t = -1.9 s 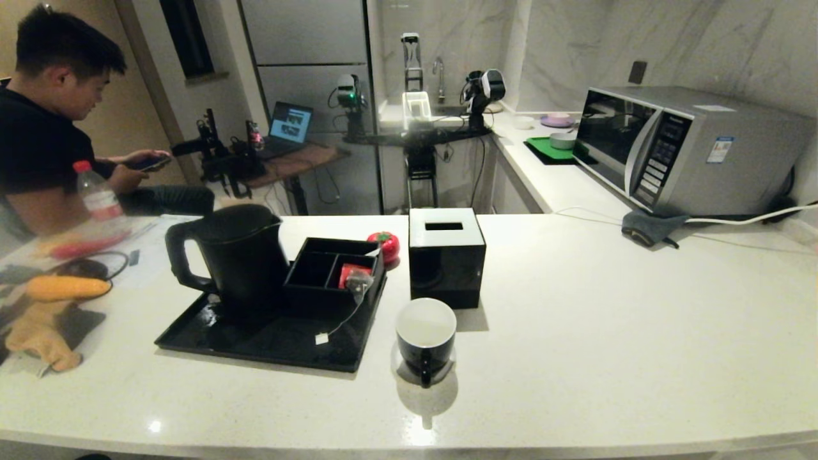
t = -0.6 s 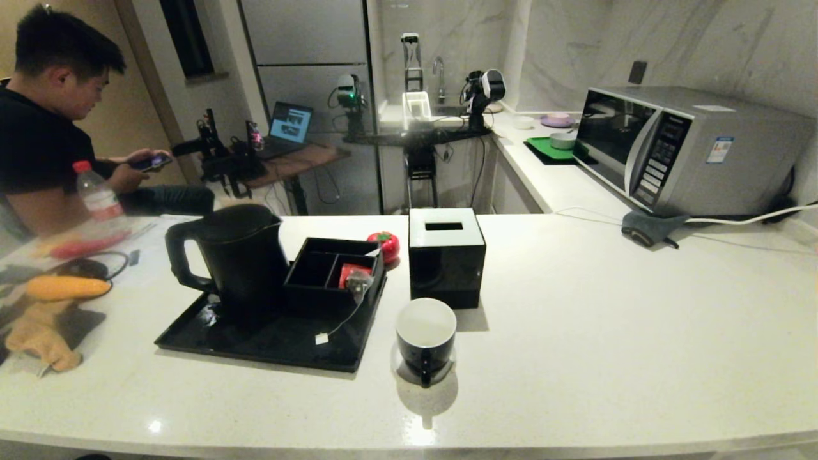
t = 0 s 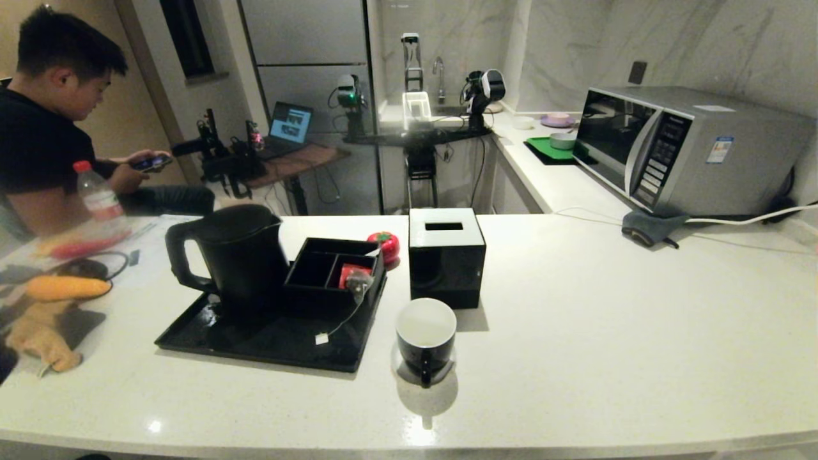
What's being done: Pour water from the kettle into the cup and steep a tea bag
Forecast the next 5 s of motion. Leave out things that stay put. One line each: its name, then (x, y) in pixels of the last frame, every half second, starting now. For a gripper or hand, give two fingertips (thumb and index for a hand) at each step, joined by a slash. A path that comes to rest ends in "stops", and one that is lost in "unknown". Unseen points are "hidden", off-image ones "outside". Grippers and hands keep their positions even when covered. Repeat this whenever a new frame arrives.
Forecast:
robot's left gripper: (14, 355)/(17, 355) (76, 231)/(79, 230) (90, 239)/(110, 235) (107, 277)/(158, 268) (125, 292)/(183, 283) (141, 276)/(197, 270) (152, 269)/(206, 265) (158, 256)/(211, 253) (159, 252)/(212, 249) (157, 246)/(210, 243) (155, 239)/(209, 237)

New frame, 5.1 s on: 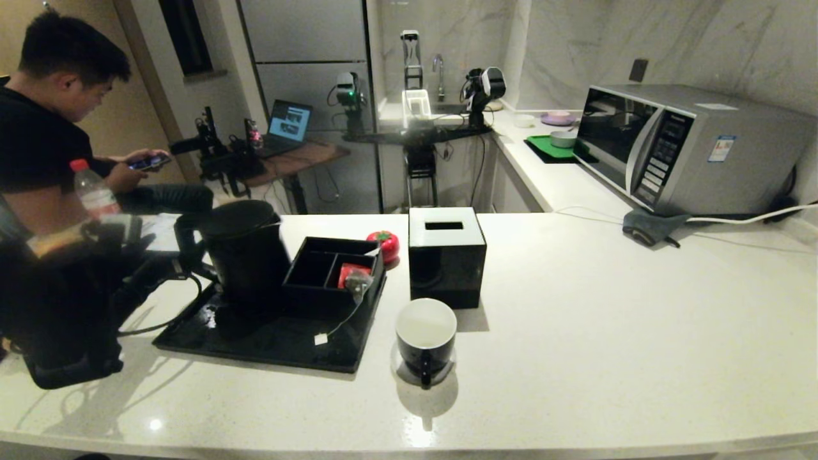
smartphone: (147, 162) (147, 162) (147, 162) (147, 162) (144, 163) (140, 167) (135, 170) stops
human hand on the left: (139, 162)/(146, 170) (139, 162)/(146, 170) (139, 162)/(146, 170) (139, 161)/(146, 170) (137, 162)/(145, 172) (134, 174)/(140, 186) (130, 187)/(136, 199) (130, 192)/(135, 204) (129, 191)/(134, 204) (127, 190)/(132, 203) (121, 187)/(128, 195)
robot's left gripper: (155, 238)/(208, 236) (152, 236)/(206, 234) (154, 232)/(207, 230) (162, 232)/(213, 230) (170, 227)/(221, 226) (176, 223)/(225, 223) (179, 222)/(228, 222) (190, 223)/(218, 223) (197, 221)/(208, 221) (193, 214)/(205, 214) (186, 206)/(198, 207)

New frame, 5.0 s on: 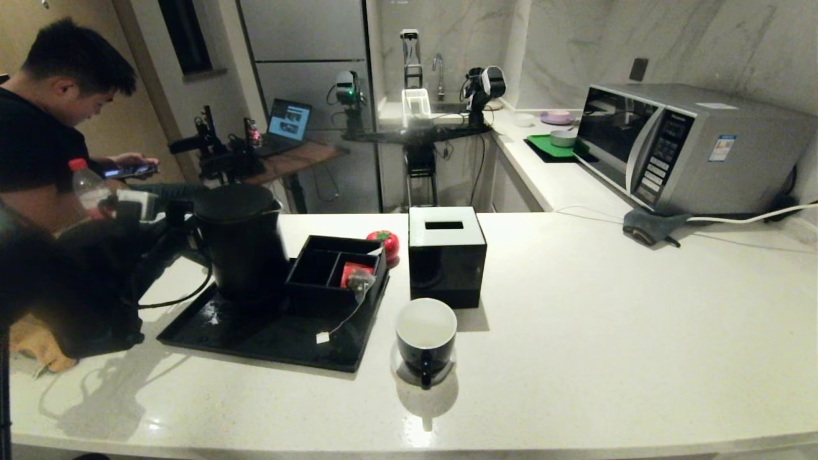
black electric kettle: (239, 243) (231, 237) (225, 230) (237, 232) (250, 236) (268, 246) (287, 256) (302, 266) (313, 271) (318, 269) (323, 268)
human hand on the left: (121, 187)/(128, 195) outside (148, 139)/(155, 129) (70, 97)/(69, 81) (68, 102)/(68, 81) (71, 106)/(75, 85) (70, 109)/(72, 88) (69, 109)/(72, 89) (69, 110)/(72, 89) (66, 107)/(68, 90) (62, 104)/(64, 90)
robot's left gripper: (186, 206)/(198, 207) (174, 197)/(188, 197) (166, 187)/(181, 187) (177, 182)/(192, 182) (195, 183)/(209, 185) (214, 188)/(229, 190) (236, 195)/(251, 197) (248, 210)/(262, 213) (264, 211)/(277, 215) (269, 204)/(282, 209) (273, 200)/(287, 205)

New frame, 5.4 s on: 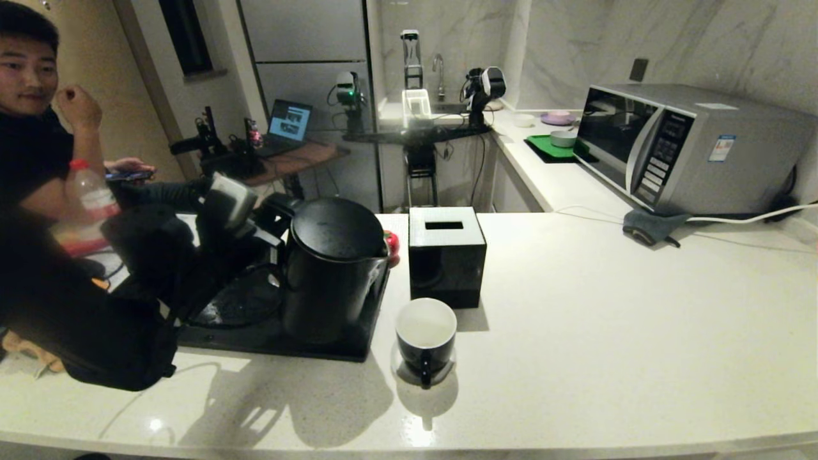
black electric kettle: (327, 267) (328, 266) (331, 267) (333, 269) (335, 268) (337, 270) (339, 272) (341, 269) (343, 265) stops
human hand on the left: (60, 102)/(61, 91) (34, 115)/(26, 105) (21, 115)/(11, 107) (11, 113)/(1, 106) (22, 106)/(12, 98) (25, 108)/(16, 98) (40, 108)/(35, 93) (68, 102)/(68, 87) (67, 101)/(71, 83) (65, 103)/(62, 85) (68, 106)/(64, 87)
robot's left gripper: (278, 200)/(291, 206) (281, 197)/(294, 203) (283, 196)/(296, 202) (289, 199)/(302, 206) (296, 197)/(309, 205) (300, 197)/(312, 205) (303, 201)/(314, 209) (305, 197)/(316, 205) (309, 191)/(320, 200) stops

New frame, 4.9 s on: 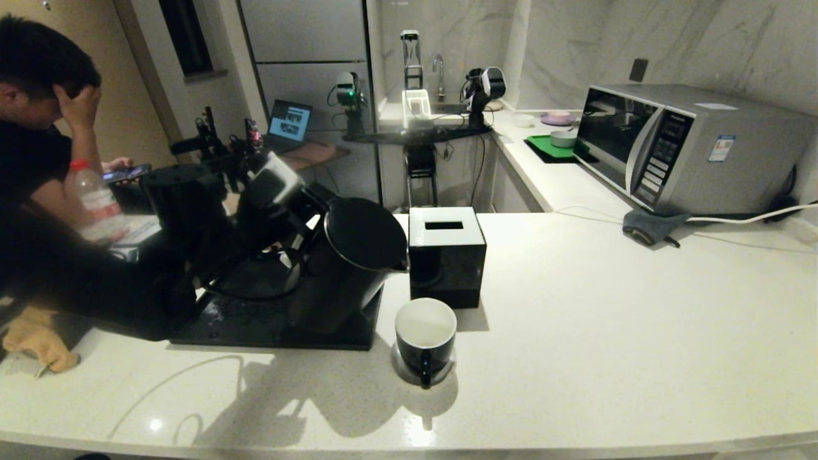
smartphone: (124, 172) (124, 172) (130, 166) (136, 166) (141, 166) (144, 166) (143, 168) (140, 172) stops
human hand on the left: (63, 105)/(55, 86) (85, 112)/(91, 96) (138, 167)/(148, 170) outside outside outside outside outside outside outside outside
human hand on the right: (129, 161)/(141, 170) (128, 159)/(141, 169) (135, 155)/(147, 161) (139, 156)/(150, 162) (143, 157)/(154, 163) stops
robot's left gripper: (310, 187)/(322, 196) (310, 191)/(322, 200) (312, 194)/(323, 204) (313, 194)/(323, 204) (317, 193)/(327, 203) (324, 192)/(334, 202) stops

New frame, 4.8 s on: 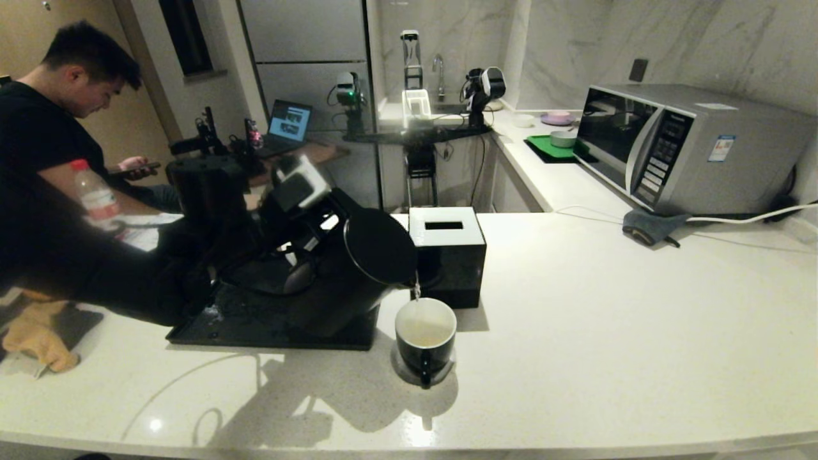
black electric kettle: (349, 267) (349, 264) (349, 259) (345, 254) (334, 240) (307, 224) (268, 212) (237, 211) (223, 232) (228, 248) (233, 254)
smartphone: (137, 171) (136, 171) (133, 171) hidden hidden hidden hidden hidden (153, 166) stops
robot's left gripper: (329, 189)/(339, 200) (328, 188)/(338, 198) (321, 182)/(331, 193) (310, 180)/(322, 190) (286, 174)/(300, 181) (242, 163)/(258, 167) (180, 163)/(198, 162) (146, 188)/(163, 184) (134, 212)/(150, 208) (156, 237)/(172, 232) (162, 243)/(177, 239)

